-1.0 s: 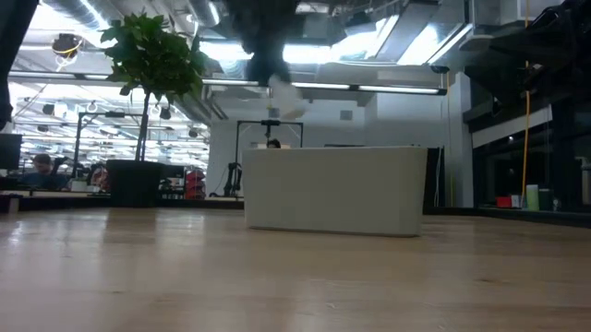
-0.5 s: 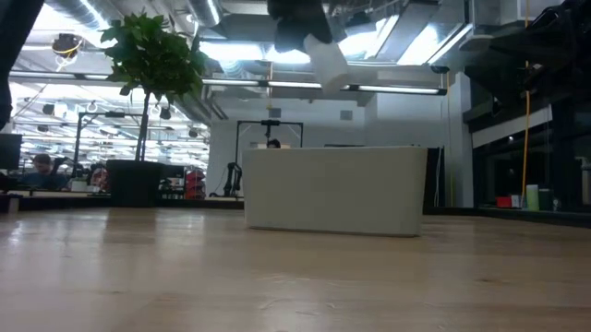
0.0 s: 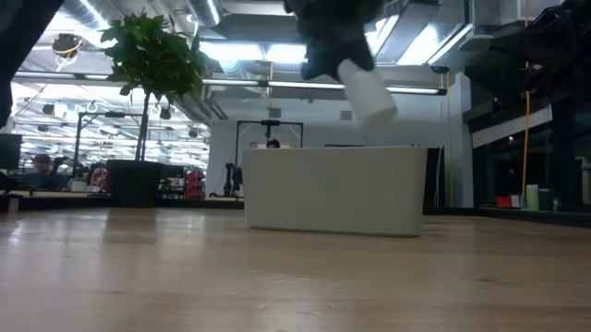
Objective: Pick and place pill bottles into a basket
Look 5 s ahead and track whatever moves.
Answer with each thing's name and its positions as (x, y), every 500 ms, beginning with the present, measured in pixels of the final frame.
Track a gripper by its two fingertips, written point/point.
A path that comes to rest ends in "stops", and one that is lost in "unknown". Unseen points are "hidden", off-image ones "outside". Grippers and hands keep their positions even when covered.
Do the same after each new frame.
robot's left gripper: (361, 89)/(368, 73) (371, 123)/(380, 112) (361, 174)/(368, 168) (360, 180)/(373, 172) (376, 121)/(390, 101) outside outside outside outside outside (42, 9)/outside

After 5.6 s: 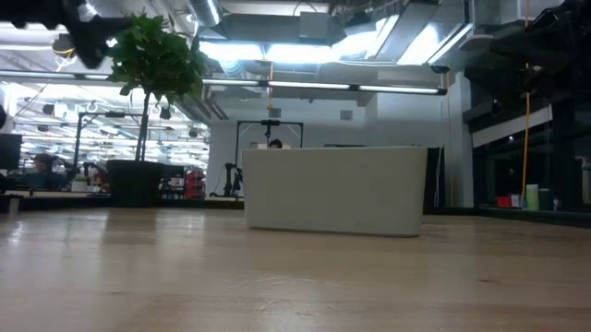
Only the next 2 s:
robot's left gripper: (134, 20)/outside (168, 90)/(163, 67) (165, 104)/(154, 85) (165, 98)/(150, 79) (164, 101)/(148, 86)

